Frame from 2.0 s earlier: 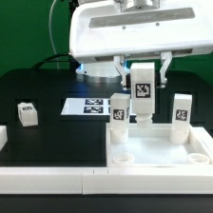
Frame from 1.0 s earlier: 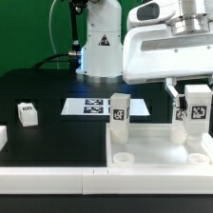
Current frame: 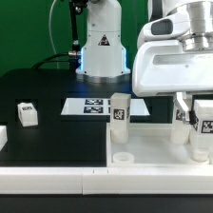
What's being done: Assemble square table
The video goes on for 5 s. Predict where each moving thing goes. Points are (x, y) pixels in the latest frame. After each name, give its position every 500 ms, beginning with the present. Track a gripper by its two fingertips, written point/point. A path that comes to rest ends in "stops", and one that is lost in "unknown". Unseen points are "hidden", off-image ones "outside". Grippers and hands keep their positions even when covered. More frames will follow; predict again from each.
white table leg: (204, 129) (202, 130) (200, 132) (197, 133) (198, 136) (199, 136) (199, 136) (199, 136) (198, 135) (199, 135) (202, 137)
white square tabletop: (159, 146) (157, 146) (156, 145) (155, 145) (155, 145) (156, 145) (156, 145) (157, 146) (158, 146) (160, 145) (160, 146)
gripper: (195, 123)/outside (192, 124)/(211, 124) (191, 122)/(210, 121) (188, 126)/(207, 126) (188, 132)/(207, 132) (187, 129)/outside (179, 125)/outside (185, 126)/outside (192, 124)/(211, 125) (195, 124)/(207, 128) (186, 121)/outside

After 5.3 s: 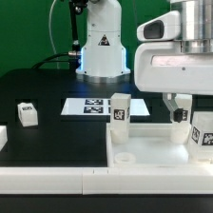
white table leg: (204, 138) (204, 138) (203, 138) (200, 137) (201, 137) (202, 138) (203, 138) (203, 138) (202, 138) (202, 139) (203, 140)
gripper: (182, 122)/outside (186, 129)/outside (194, 128)/outside (195, 127)/(210, 132) (200, 126)/(205, 132) (201, 124)/outside (188, 124)/outside (191, 127)/outside (198, 127)/outside (206, 129)/outside (197, 127)/outside

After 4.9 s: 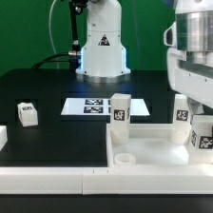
gripper: (200, 127)/outside (188, 128)/outside (185, 128)/outside (196, 128)/outside (195, 127)/(208, 133) (192, 125)/(209, 135) (182, 128)/outside (191, 126)/outside (198, 127)/outside (195, 127)/outside (194, 125)/(205, 131)

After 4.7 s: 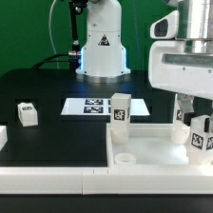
gripper: (193, 126)/(209, 131) (194, 125)/(203, 131) (200, 125)/(196, 130) (198, 124)/(194, 129) (175, 98)/(172, 105) (175, 99)/(172, 106) (151, 86)/(152, 91) (123, 77)/(138, 77) (90, 78)/(116, 77) (73, 81)/(104, 79) (43, 95)/(76, 93)

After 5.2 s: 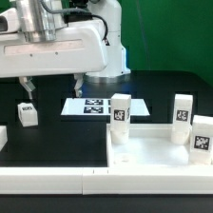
white table leg: (28, 114) (28, 114) (28, 114) (28, 114) (28, 114) (28, 114) (28, 114) (28, 114) (30, 104) (38, 90) (54, 79)
gripper: (38, 99)/(72, 98) (28, 105)/(63, 103) (14, 107)/(47, 103) (14, 108)/(48, 105) (14, 107)/(46, 104) (13, 109)/(46, 107) (11, 109)/(42, 109) (18, 111)/(38, 111) (26, 94)/(40, 94) (20, 93)/(35, 93) (43, 72)/(60, 72)

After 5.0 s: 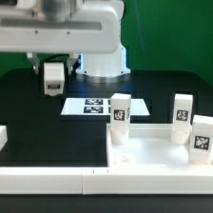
white table leg: (54, 79) (53, 88) (79, 89) (90, 101) (105, 109) (124, 118) (126, 125) (127, 131) (127, 134) stops
gripper: (43, 72)/(60, 72) (41, 79)/(60, 80) (68, 78)/(88, 79) (67, 80)/(87, 82) (110, 102)/(130, 102) (113, 107)/(133, 108) (117, 114)/(136, 115) (118, 119)/(138, 120) (117, 124)/(136, 126) (112, 125)/(140, 127) (98, 119)/(142, 121)

